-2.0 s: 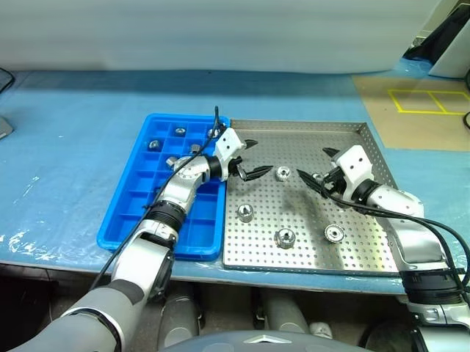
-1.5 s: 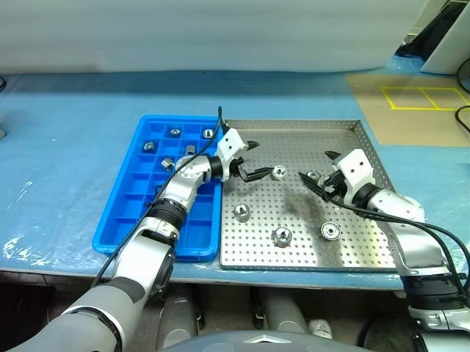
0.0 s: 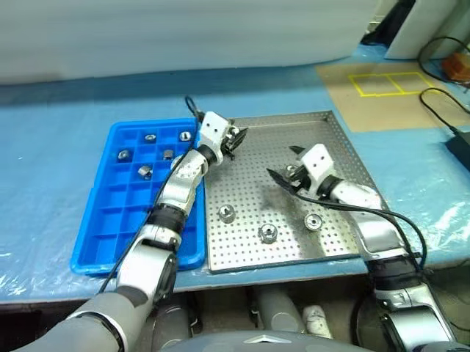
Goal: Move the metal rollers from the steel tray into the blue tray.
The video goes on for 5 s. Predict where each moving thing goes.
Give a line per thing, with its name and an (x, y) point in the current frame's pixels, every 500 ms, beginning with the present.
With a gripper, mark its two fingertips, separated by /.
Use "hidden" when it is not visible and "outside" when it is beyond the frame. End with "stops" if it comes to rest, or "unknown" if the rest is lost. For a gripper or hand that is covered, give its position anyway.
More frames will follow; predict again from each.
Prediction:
metal roller: (233, 133) (184, 152) (164, 163) (162, 168) hidden hidden (118, 197) hidden hidden (101, 209) hidden
metal roller: (227, 213) (257, 214) (264, 215) (262, 214) (265, 215) (246, 213) (228, 213) (220, 213) (218, 204) (236, 158) (193, 149)
metal roller: (292, 172) hidden (343, 193) (341, 191) (344, 193) (316, 181) (293, 172) (283, 170) (276, 169) (278, 169) hidden
metal roller: (269, 233) (297, 244) (304, 247) (301, 245) (305, 246) (286, 238) (269, 232) (262, 231) (257, 230) (258, 230) (296, 243)
left gripper: (234, 121)/(248, 128) (185, 139)/(200, 145) (162, 150)/(176, 155) (159, 156)/(170, 159) (185, 136)/(206, 146) (254, 132)/(268, 155) (258, 184)/(253, 211) (236, 201)/(225, 224) (229, 202)/(223, 215) (244, 149)/(249, 163) (192, 136)/(208, 144)
right gripper: (289, 147)/(267, 169) (244, 144)/(230, 171) (227, 145)/(216, 174) (225, 144)/(214, 174) (232, 142)/(222, 171) (331, 144)/(303, 163) (359, 156)/(326, 174) (357, 162)/(325, 179) (348, 159)/(317, 176) (312, 153)/(286, 172) (252, 125)/(236, 151)

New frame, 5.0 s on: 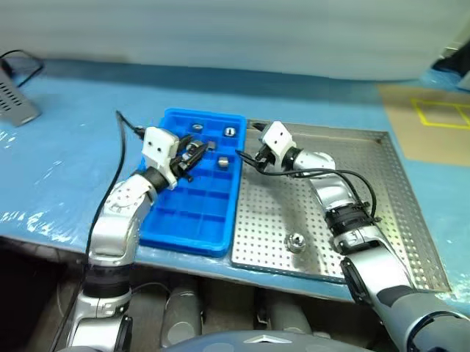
metal roller: hidden (168, 173) (156, 179) (137, 187) (113, 201) (83, 227) (75, 234) (76, 233) (76, 233) (112, 203) hidden
metal roller: (193, 149) (154, 196) (136, 218) (124, 231) (107, 251) (84, 280) (78, 287) (79, 287) (79, 287) (107, 254) (168, 210)
metal roller: hidden (347, 194) (333, 190) (314, 181) (291, 172) (264, 167) (255, 165) (253, 164) (258, 152) (225, 133) (201, 167)
metal roller: (296, 243) (305, 248) (296, 244) (283, 238) (267, 232) (248, 227) (242, 225) (244, 225) (246, 227) (269, 230) (319, 251)
left gripper: (192, 136)/(208, 144) (150, 183)/(168, 188) (181, 178)/(196, 188) (229, 156)/(244, 171) (272, 139)/(286, 158) (272, 153)/(290, 166) (264, 154)/(278, 162) (262, 157)/(269, 165) (266, 147)/(272, 153) (230, 122)/(239, 126) (198, 155)/(208, 161)
right gripper: (252, 125)/(236, 151) (219, 130)/(204, 157) (255, 144)/(237, 167) (309, 161)/(283, 178) (364, 178)/(329, 187) (378, 190)/(340, 196) (372, 190)/(335, 197) (361, 187)/(327, 194) (350, 180)/(317, 190) (284, 135)/(262, 152) (234, 142)/(223, 165)

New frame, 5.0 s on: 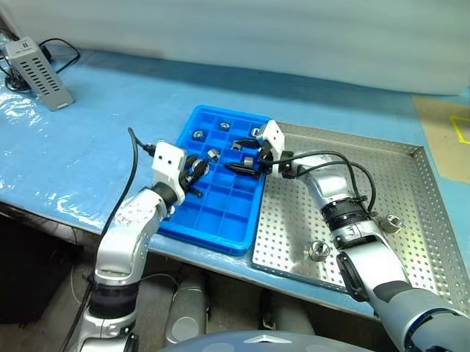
metal roller: hidden hidden hidden (150, 180) hidden hidden hidden hidden (138, 188) (134, 190) (131, 192)
metal roller: (168, 210) hidden hidden hidden (148, 218) (153, 215) (156, 213) hidden (128, 235) (125, 237) (122, 240)
metal roller: (201, 167) (194, 188) (192, 194) (192, 202) (197, 201) (205, 200) (202, 200) (192, 202) hidden hidden hidden
metal roller: (319, 251) (308, 250) (301, 246) (292, 241) (297, 244) (304, 247) (302, 246) (292, 241) (286, 240) (283, 235) (282, 228)
left gripper: (198, 155)/(208, 161) (192, 176)/(202, 182) (207, 165)/(220, 173) (226, 153)/(244, 164) (192, 144)/(212, 157) (180, 146)/(202, 155) (210, 144)/(229, 156) (253, 141)/(268, 157) (284, 145)/(296, 164) (295, 149)/(306, 170) (294, 153)/(303, 174)
right gripper: (234, 142)/(223, 165) (235, 144)/(224, 168) (258, 149)/(244, 172) (285, 155)/(267, 177) (260, 150)/(246, 172) (247, 148)/(234, 170) (264, 155)/(250, 177) (293, 177)/(276, 200) (304, 207)/(287, 231) (299, 216)/(285, 238) (291, 217)/(278, 234)

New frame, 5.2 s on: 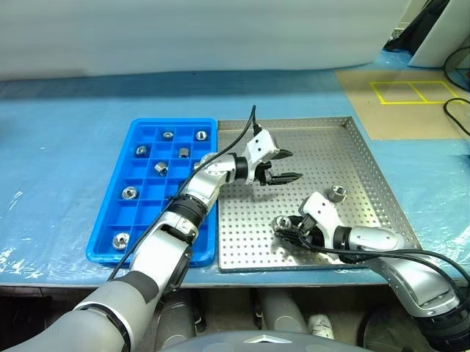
metal roller: (129, 193) (127, 194) hidden hidden (174, 170) (173, 170) (172, 171) (171, 171) hidden hidden hidden
metal roller: (121, 241) (120, 242) hidden hidden (159, 210) stops
metal roller: hidden hidden (191, 204) (199, 202) (208, 199) (212, 198) (210, 198) stops
metal roller: (282, 225) (283, 180) (240, 157) (215, 164) (196, 174) (188, 181) (188, 181) (186, 183) (186, 189) stops
left gripper: (293, 154)/(303, 175) (278, 119)/(293, 136) (227, 84)/(245, 98) (189, 97)/(210, 108) (156, 121)/(179, 130) (147, 131)/(171, 140) (153, 131)/(176, 141) (156, 131)/(179, 142) (168, 133)/(190, 146) (177, 139)/(198, 152) (170, 150)/(189, 165)
right gripper: (287, 218)/(275, 232) (288, 175)/(274, 185) (244, 152)/(232, 164) (219, 158)/(210, 171) (199, 168)/(194, 183) (191, 174)/(186, 191) (191, 173)/(187, 190) (192, 173)/(188, 191) (206, 167)/(201, 191) (213, 163)/(209, 190) (209, 170)/(207, 195)

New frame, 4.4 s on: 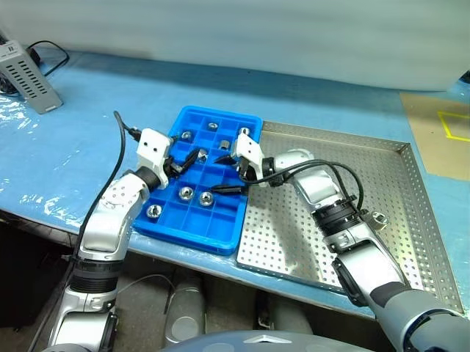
left gripper: (178, 136)/(200, 149) (171, 148)/(191, 162) (164, 159)/(182, 176) (158, 169)/(175, 187) (157, 172)/(175, 189) (158, 175)/(176, 192) (160, 175)/(178, 192) stops
right gripper: (214, 161)/(209, 189) (210, 169)/(208, 194) (206, 177)/(206, 199) (201, 181)/(206, 204) (206, 182)/(211, 201) (210, 183)/(215, 199) (208, 187)/(212, 201) (208, 189)/(209, 200) (209, 188)/(208, 198) (209, 188)/(213, 200) (208, 190)/(215, 203)

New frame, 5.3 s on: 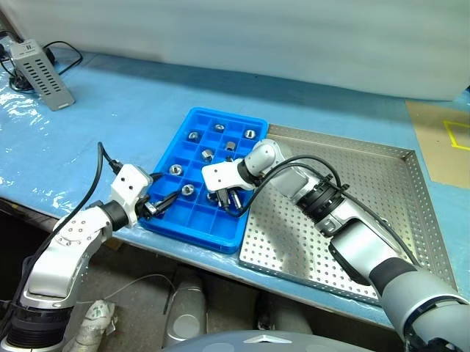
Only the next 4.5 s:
metal roller: (213, 196) (213, 195) (213, 198) hidden hidden hidden hidden hidden (206, 199) (203, 200)
left gripper: (164, 174)/(181, 191) (166, 172)/(184, 189) (170, 170)/(188, 188) (169, 172)/(187, 189) (169, 172)/(187, 190) (170, 172)/(188, 190) (171, 172)/(188, 189) (171, 172)/(188, 189) (176, 168)/(190, 187) (179, 168)/(192, 188)
right gripper: (209, 191)/(215, 202) (211, 188)/(217, 200) (208, 191)/(216, 203) (206, 192)/(214, 204) (205, 192)/(214, 205) (205, 192)/(215, 205) (206, 193)/(216, 205) (206, 191)/(216, 203) (218, 160)/(232, 189) (213, 163)/(226, 195)

